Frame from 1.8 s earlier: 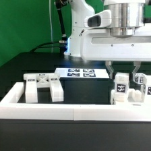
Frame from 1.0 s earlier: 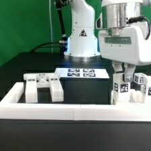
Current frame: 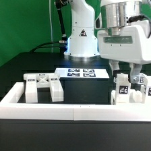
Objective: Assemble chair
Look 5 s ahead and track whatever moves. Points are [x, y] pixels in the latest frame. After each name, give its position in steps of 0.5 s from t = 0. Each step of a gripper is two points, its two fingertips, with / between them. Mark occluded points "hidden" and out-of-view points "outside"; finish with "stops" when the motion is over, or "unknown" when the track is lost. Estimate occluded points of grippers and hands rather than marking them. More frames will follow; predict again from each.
gripper: [117, 77]/[132, 81] [112, 78]/[135, 80] [108, 82]/[137, 82] [110, 82]/[133, 82] [116, 82]/[128, 82] [116, 82]/[127, 83] [118, 82]/[125, 84] [121, 82]/[123, 84] [118, 81]/[127, 86] [111, 81]/[133, 85] [106, 82]/[134, 84]

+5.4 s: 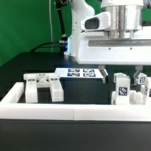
white chair leg: [123, 90] [119, 90] [120, 90] [122, 91] [124, 91] [124, 91] [123, 91] [122, 91] [121, 90] [122, 91] [123, 91]
gripper: [108, 83]/[131, 84] [113, 83]/[126, 84] [115, 82]/[125, 84] [120, 82]/[125, 85] [125, 83]/[123, 85] [118, 81]/[132, 86] [109, 82]/[134, 84] [111, 83]/[126, 84] [113, 83]/[125, 84] [115, 82]/[123, 84] [118, 82]/[122, 85]

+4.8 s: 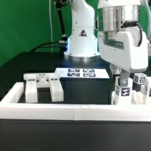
gripper: [117, 82]/[122, 85] [119, 82]/[120, 85] [118, 80]/[119, 87] [111, 79]/[128, 85] [107, 80]/[131, 83] [107, 78]/[133, 80] [109, 77]/[135, 79] [109, 77]/[136, 78] [107, 78]/[134, 78] [107, 80]/[133, 80] [109, 85]/[135, 85]

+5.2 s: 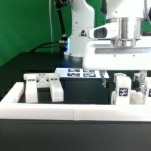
white chair leg: [123, 91] [123, 91] [123, 91] [123, 88] [123, 84] [117, 71] [113, 74] [109, 81] [104, 85] [98, 90] [96, 94]
white chair leg: [150, 92] [150, 92] [150, 92] [150, 89] [150, 84] [147, 71] [143, 74] [139, 81] [132, 85] [123, 91] [121, 95]
white chair seat: [132, 102] [132, 102] [132, 102] [132, 99] [132, 95] [127, 83] [124, 81] [122, 81] [117, 77] [111, 78] [109, 80]
gripper: [109, 87]/[134, 88] [106, 93]/[131, 94] [104, 97]/[129, 97] [111, 97]/[123, 98] [110, 94]/[123, 94] [105, 75]/[118, 75] [105, 75]/[117, 74] [102, 71]/[115, 71] [98, 66]/[110, 67] [92, 69]/[103, 71] [85, 70]/[107, 72]

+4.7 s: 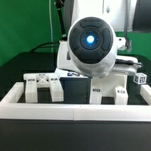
gripper: [88, 68]/[107, 70] [83, 75]/[106, 77] [78, 75]/[102, 76] [78, 78]/[103, 80] [72, 77]/[98, 78] [48, 71]/[74, 71] [43, 72]/[69, 72] [38, 79]/[61, 77] [39, 80]/[63, 79] [43, 87]/[65, 86] [44, 91]/[66, 90]

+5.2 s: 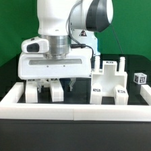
white chair back: [43, 86] [44, 86] [44, 86] [45, 84] [49, 71] [55, 61] [67, 56] [79, 51] [102, 48] [103, 50] [108, 51]
gripper: [43, 92]/[66, 91] [47, 93]/[65, 92] [51, 93]/[61, 92] [51, 93]/[61, 92] [53, 80]/[64, 80] [62, 64]/[72, 64] [70, 60]/[81, 59] [80, 54]/[91, 53] [109, 51]/[120, 51] [110, 54]/[121, 54] [119, 56]/[131, 56]

